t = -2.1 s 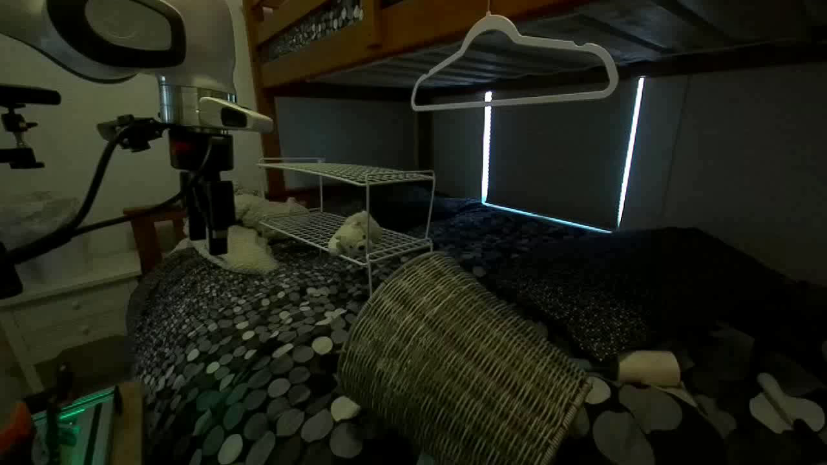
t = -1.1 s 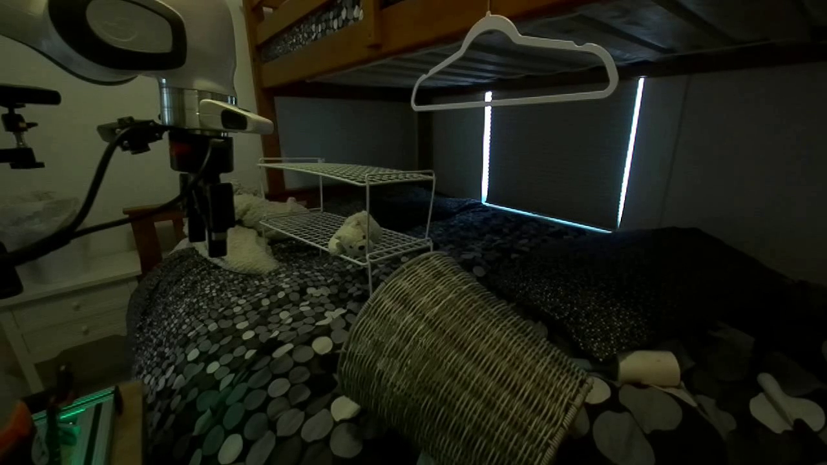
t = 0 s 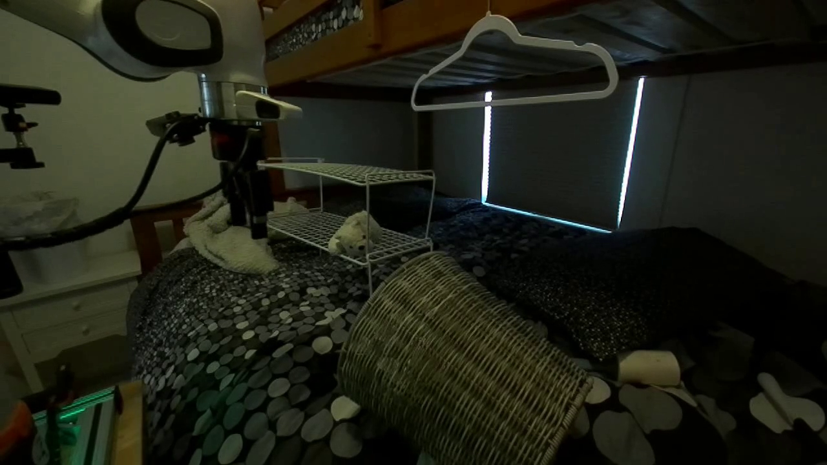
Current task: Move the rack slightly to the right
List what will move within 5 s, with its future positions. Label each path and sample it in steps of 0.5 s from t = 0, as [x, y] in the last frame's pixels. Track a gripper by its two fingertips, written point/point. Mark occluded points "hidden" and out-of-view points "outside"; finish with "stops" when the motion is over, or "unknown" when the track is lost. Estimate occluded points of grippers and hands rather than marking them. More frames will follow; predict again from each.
gripper: [261, 238]/[241, 227] [287, 215]/[265, 208] [304, 186]/[285, 184] [332, 160]/[314, 159] [340, 157]/[323, 156] [347, 156]/[335, 156] [367, 159]/[360, 158] [380, 170]/[372, 165] [385, 178]/[372, 163] [380, 187]/[361, 166] [383, 203]/[365, 178]

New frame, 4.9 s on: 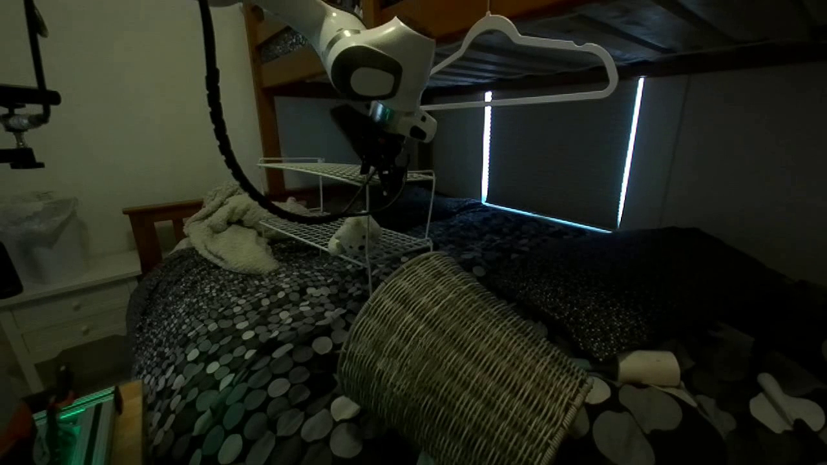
gripper: [382, 200]/[365, 176] [382, 201]/[365, 176] [378, 195]/[362, 165] [372, 198]/[359, 165] [375, 191]/[367, 166] [371, 182]/[370, 177] [369, 181]/[368, 178] [368, 177]/[367, 173] [370, 178]/[369, 175] [370, 180]/[369, 177] [366, 184]/[365, 181]

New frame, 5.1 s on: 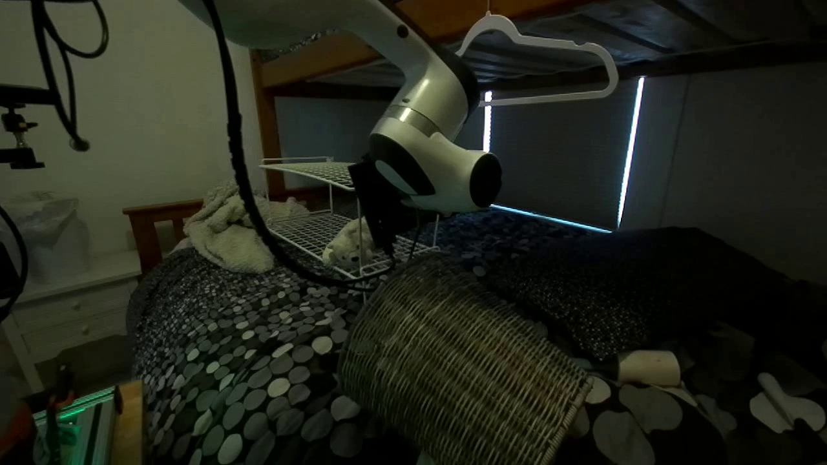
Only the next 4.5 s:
small white plush toy: [353, 244] [351, 250] [348, 254] stops
gripper: [366, 184]/[365, 181] [367, 187]/[366, 184] [362, 189]/[361, 185] [360, 189]/[357, 182] [363, 195]/[352, 163] [355, 203]/[345, 158] [358, 207]/[350, 161] [374, 213]/[367, 169] [342, 173]/[340, 136] [319, 112]/[320, 94]

